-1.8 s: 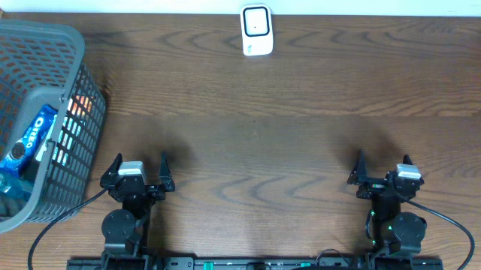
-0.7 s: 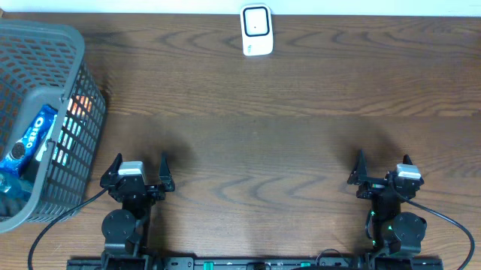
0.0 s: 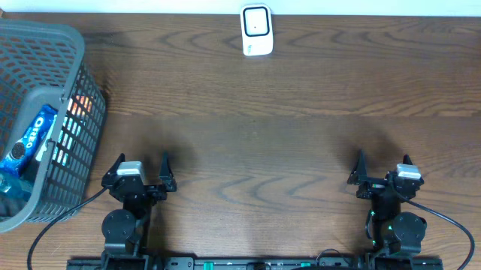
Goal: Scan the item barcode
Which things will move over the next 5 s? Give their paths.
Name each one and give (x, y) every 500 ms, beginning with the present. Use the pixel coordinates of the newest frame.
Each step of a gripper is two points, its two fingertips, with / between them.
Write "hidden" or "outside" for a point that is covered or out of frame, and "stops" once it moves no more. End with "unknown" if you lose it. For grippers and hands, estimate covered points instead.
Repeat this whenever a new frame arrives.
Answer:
robot's left gripper: (124, 155)/(164, 153) (128, 157)/(165, 153) (112, 139)/(156, 133) (104, 115)/(153, 113) (40, 88)/(98, 70) outside/(26, 58) outside outside outside outside/(9, 157) outside/(21, 157)

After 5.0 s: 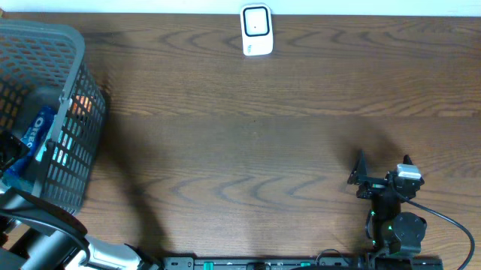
teal mouthwash bottle: (11, 186) (11, 186) (11, 186) (11, 187) (10, 187) (10, 187) (10, 187) (7, 166) (7, 97) (47, 23) (182, 23)
robot's left gripper: outside/(21, 157) outside/(32, 166) (6, 191)/(22, 175) outside/(1, 163) outside/(0, 155) outside/(17, 167) (6, 194)/(15, 181) outside outside (35, 34)/(38, 22) (173, 31)/(183, 26)

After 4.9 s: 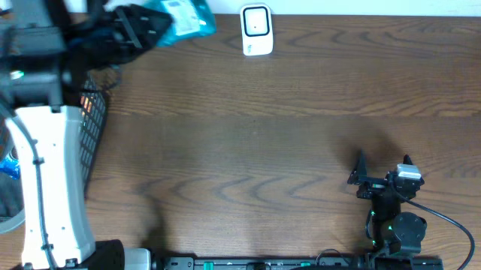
teal mouthwash bottle: (177, 21) (216, 33) (229, 27) (240, 57) (252, 93) (257, 111) (258, 118) (256, 120) (254, 118) stops
robot's left gripper: (162, 30)/(173, 23) (206, 35)/(219, 36) (216, 25)/(231, 32) (215, 23)/(229, 30) (245, 92)/(258, 97) (251, 107)/(263, 112) (254, 115)/(264, 123) (255, 114)/(266, 136) (247, 82)/(270, 119) outside/(36, 52) (22, 136)/(45, 101)

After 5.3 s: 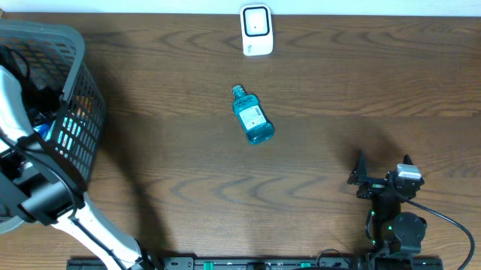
pale mint wipes packet: (59, 140) (59, 140) (59, 140) (30, 108) (128, 81) (286, 97) (294, 128) stops
robot's left gripper: (43, 136)/(76, 115) (46, 126)/(82, 123) (61, 138)/(83, 137) (39, 118)/(55, 117) outside (293, 102)/(303, 112) (280, 95)/(304, 121) outside/(27, 41) (11, 159)/(1, 118) (39, 144)/(21, 116) (38, 152)/(21, 125)

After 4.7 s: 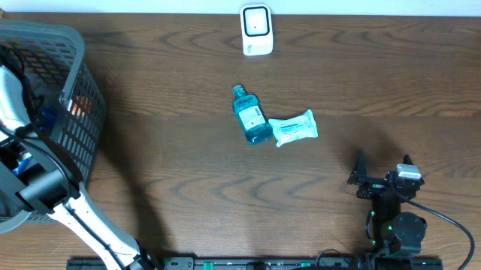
blue Oreo pack: (29, 141) (32, 142) (20, 115) (33, 71) (165, 54) (296, 104) (327, 143) (331, 157) stops
robot's left gripper: (36, 145)/(18, 118) (40, 159)/(28, 134) (34, 155)/(34, 153) outside (181, 51)/(183, 50) (302, 105)/(304, 105) (338, 141)/(340, 143) (276, 74)/(303, 88) (2, 81)/(27, 50) (36, 117)/(46, 80) (73, 127)/(82, 97)

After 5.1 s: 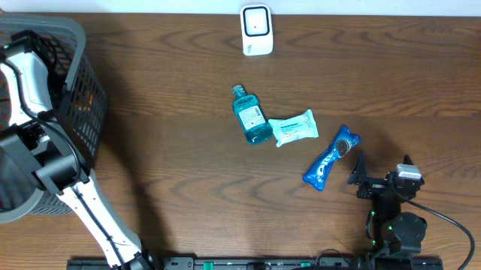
small orange packet: (81, 100) (79, 119) (74, 126) (74, 126) (74, 126) (75, 130) (17, 108) (120, 105) (197, 112) (218, 126) (218, 131)
robot's left gripper: (74, 127)/(83, 97) (81, 116)/(82, 114) (46, 129)/(47, 128) (33, 140)/(45, 104) (73, 142)/(84, 112) (79, 140)/(84, 130) (12, 114)/(15, 98) (115, 75)/(128, 62) (188, 121)/(199, 113) (206, 128)/(220, 119) (185, 60)/(222, 42)

